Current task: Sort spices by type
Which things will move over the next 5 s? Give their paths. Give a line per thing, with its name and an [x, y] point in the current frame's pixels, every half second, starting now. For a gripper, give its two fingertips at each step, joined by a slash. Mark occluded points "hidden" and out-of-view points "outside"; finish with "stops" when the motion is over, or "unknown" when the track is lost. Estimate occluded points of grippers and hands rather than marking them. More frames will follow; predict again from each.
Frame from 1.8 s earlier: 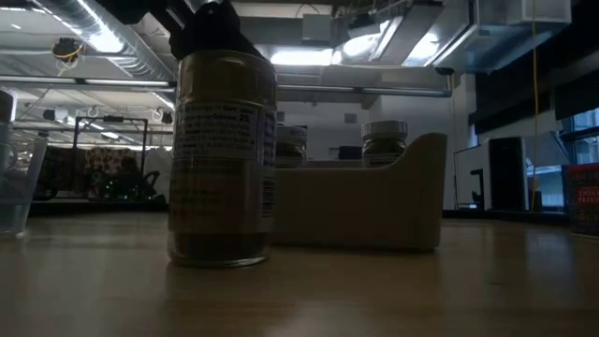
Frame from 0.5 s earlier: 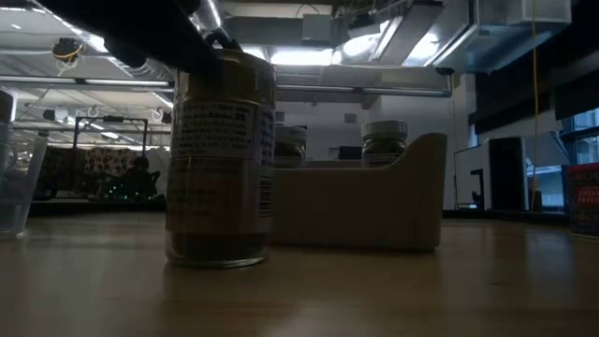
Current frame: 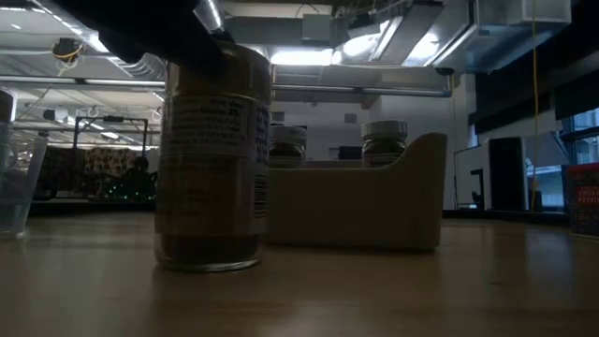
gold-lidded spice jar with yellow label: [213, 157] [112, 51] [56, 104] [0, 157] stops
robot's left gripper: [261, 112]/[225, 73] [188, 15]/outside outside outside outside outside outside outside outside [28, 46]/outside [103, 61]/[70, 22]
robot's right gripper: outside outside outside outside/[578, 100] [578, 73]/[551, 102] [538, 61]/[528, 95] [507, 68]/[510, 98] [509, 67]/[512, 99] [504, 72]/[505, 100] [421, 38]/[438, 51] [451, 36]/[460, 41]

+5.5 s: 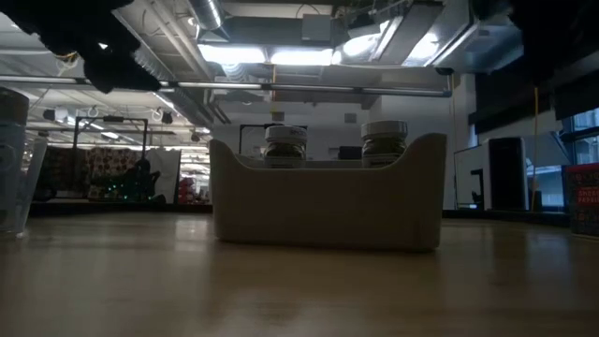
white-lidded glass spice jar: hidden hidden hidden hidden hidden hidden hidden [571, 184] [530, 186] [487, 164] [428, 119]
robot's left gripper: [159, 85]/[138, 49] [197, 85]/[187, 58] [211, 113]/[208, 95] [214, 116]/[214, 101] stops
robot's right gripper: [530, 78]/[539, 80] [557, 89]/[552, 96] outside/[597, 127] outside outside outside outside [587, 145]/[578, 143] [541, 153]/[535, 152] [488, 124]/[486, 128] [442, 73]/[441, 83]

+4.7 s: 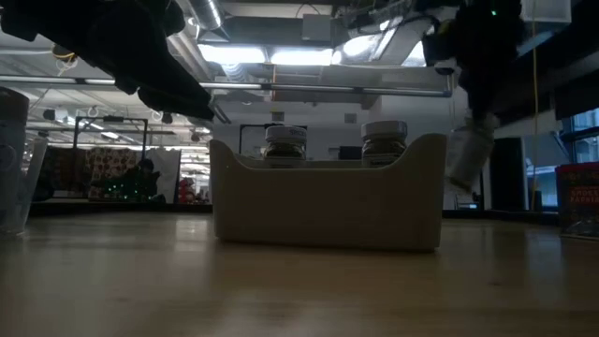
white-lidded glass spice jar: [285, 181] [285, 181] [285, 181] [283, 181] [282, 181] [271, 181] stops
white-lidded glass spice jar: [384, 180] [384, 180] [384, 180] [388, 180] [397, 180] stops
white-lidded glass spice jar: [470, 153] [400, 97] [358, 84] [338, 122] [336, 178] [328, 178] [315, 181] stops
robot's left gripper: [213, 115]/[211, 102] [211, 114]/[207, 99] [204, 110]/[196, 90] stops
robot's right gripper: [478, 119]/[476, 124] [422, 54]/[418, 65] [366, 32]/[356, 45] [362, 81]/[347, 83] [356, 140]/[341, 134] [359, 149]/[338, 140] [359, 82]/[342, 86] [425, 52]/[411, 62] [508, 78]/[513, 83] [565, 118]/[573, 119] [550, 121]/[567, 131]

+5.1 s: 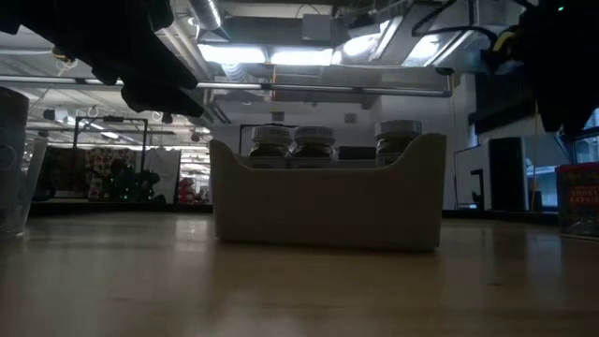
red smoked paprika tin: [582, 200] [582, 200] [582, 200] [560, 186] [524, 161] [468, 126] [387, 96] [352, 117] hidden hidden hidden
robot's left gripper: [202, 111]/[197, 87] [202, 112]/[197, 87] [202, 112]/[197, 87] [202, 111]/[197, 87] [202, 111]/[197, 87] [202, 111]/[196, 87] [218, 94]/[215, 68] [224, 91]/[228, 74] [216, 97]/[223, 91] [215, 103]/[222, 100] [214, 109]/[221, 107]
robot's right gripper: [554, 127]/[575, 132] [571, 154]/outside [578, 172]/outside outside outside [478, 135]/[477, 132] [378, 106]/[383, 107] [349, 115]/[353, 113] [342, 150]/[344, 148] [344, 166]/[344, 163] [345, 181]/[345, 177]

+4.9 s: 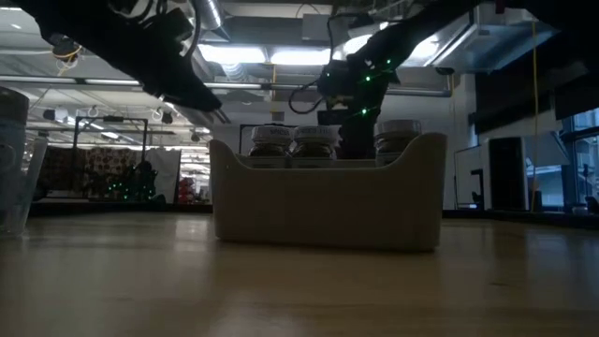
robot's right gripper: [344, 176]/[344, 172] [343, 187]/[343, 182] [354, 150]/[353, 148] [401, 104]/[398, 108] [482, 124]/[473, 123] [589, 131]/[558, 120] outside/[592, 103] outside outside outside outside

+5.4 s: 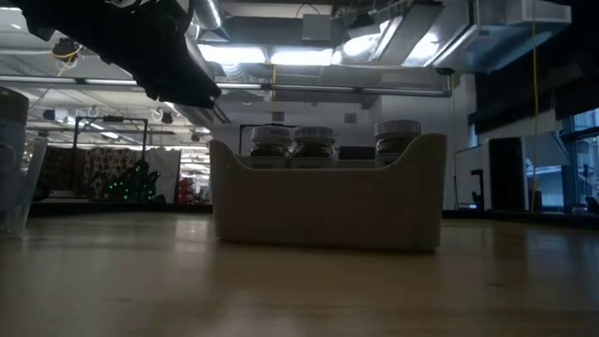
dark-labelled Japanese seasoning jar: hidden hidden hidden [557, 46] [426, 0] hidden hidden [275, 115] [251, 153] [237, 158] [237, 158]
robot's left gripper: [214, 104]/[220, 94] [215, 102]/[221, 92] [213, 94]/[214, 81] [206, 76]/[199, 52] [176, 54]/[149, 6] [152, 40]/outside [145, 64]/[103, 10] [149, 65]/[110, 16] [149, 64]/[109, 16] [156, 49]/outside [205, 8]/outside
robot's right gripper: outside outside outside outside/[588, 49] outside outside outside/[256, 29] [273, 107]/[286, 125] [259, 136]/[281, 150] [388, 59]/[368, 79] outside/[514, 5]

